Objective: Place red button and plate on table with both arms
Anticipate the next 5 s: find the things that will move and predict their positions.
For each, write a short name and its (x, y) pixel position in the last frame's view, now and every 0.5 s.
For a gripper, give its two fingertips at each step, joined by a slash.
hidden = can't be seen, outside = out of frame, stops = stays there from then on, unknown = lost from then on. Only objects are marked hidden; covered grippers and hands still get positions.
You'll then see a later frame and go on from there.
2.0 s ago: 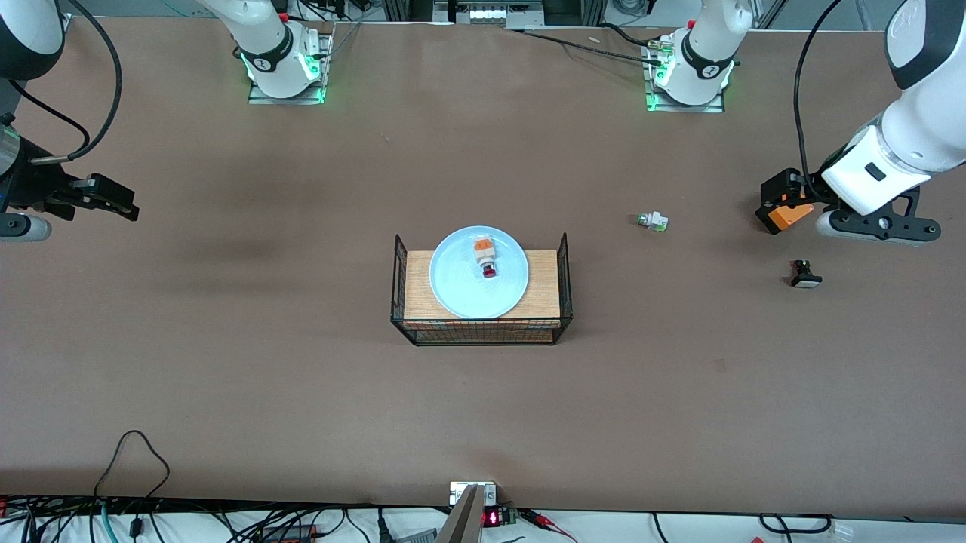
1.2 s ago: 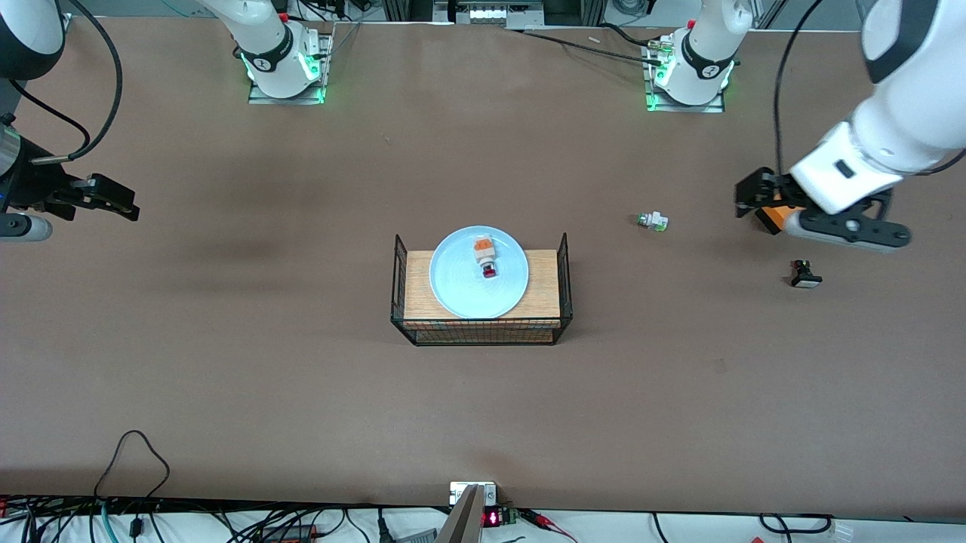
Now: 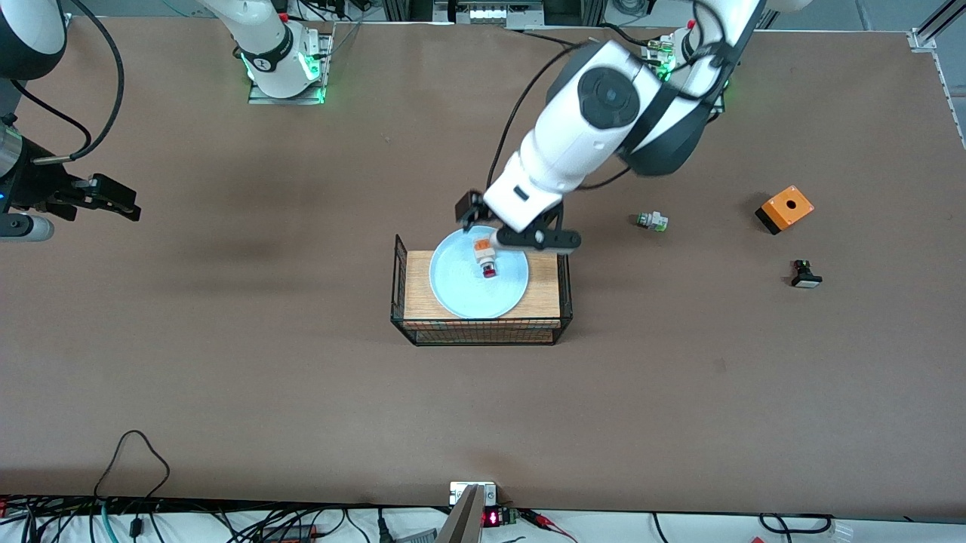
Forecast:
red button with white and orange body: (485, 256) (484, 256) (483, 257) (482, 255) (486, 243) hidden hidden hidden hidden hidden (714, 299)
robot's left gripper: (465, 227)/(514, 230) (450, 248)/(495, 247) (450, 246)/(494, 248) (465, 252)/(486, 252) (478, 228)/(500, 228) (600, 212)/(624, 213) (687, 258)/(708, 263) (707, 284)/(726, 290) (704, 295)/(721, 302) (700, 290)/(729, 304) (718, 259)/(762, 279)
robot's right gripper: (77, 215)/(135, 216) (85, 219)/(143, 220) (89, 221)/(146, 221) (102, 222)/(159, 220) (113, 226)/(169, 224) (155, 219)/(207, 225) (249, 202)/(297, 219) (344, 198)/(384, 225) (413, 214)/(441, 248) (441, 224)/(467, 258) (435, 232)/(460, 267)

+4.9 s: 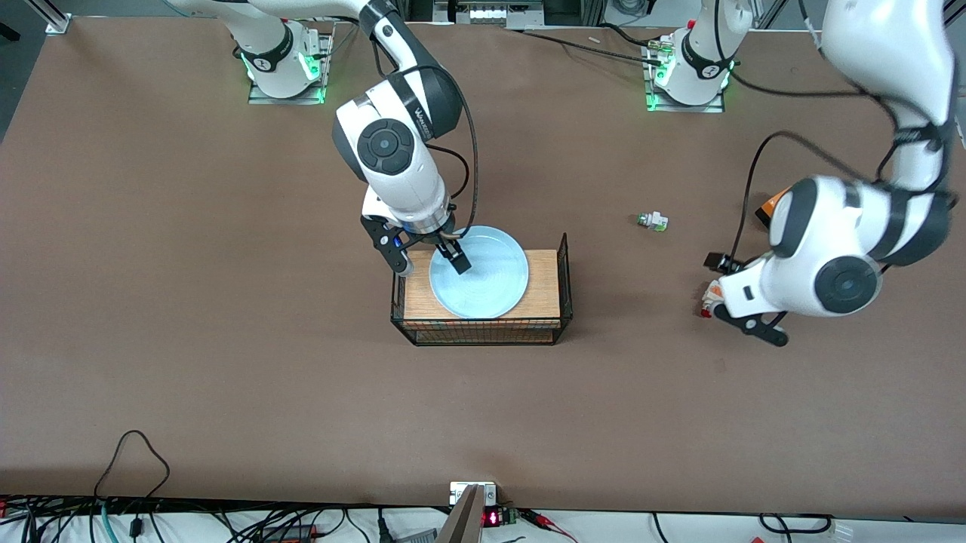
light blue plate: (478, 271) (478, 271) (483, 274) (479, 281) (477, 259) (400, 260) (291, 270) (243, 265) (239, 264) (261, 263) (267, 265)
robot's left gripper: (713, 268)/(755, 287) (753, 219)/(810, 235) (766, 189)/(827, 198) (779, 195)/(839, 201) stops
robot's right gripper: (436, 232)/(460, 266) (435, 235)/(458, 268) (443, 248)/(451, 259) (448, 251)/(450, 252) (446, 227)/(447, 228) (373, 213)/(374, 214) (240, 248)/(242, 249) (176, 257)/(178, 257) (182, 269)/(183, 269) (216, 262)/(218, 262) (198, 266)/(220, 265)

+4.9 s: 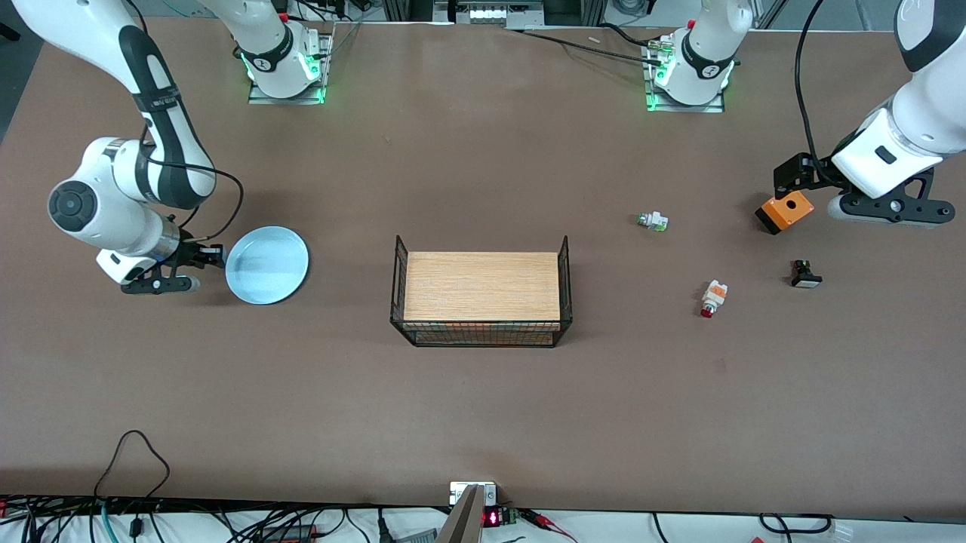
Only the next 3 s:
robot's right gripper: (203, 265)/(220, 264) (196, 264)/(239, 262) (166, 241)/(218, 242) (67, 220)/(126, 226) (41, 210)/(100, 213) (44, 192)/(102, 194) (55, 194)/(114, 195)

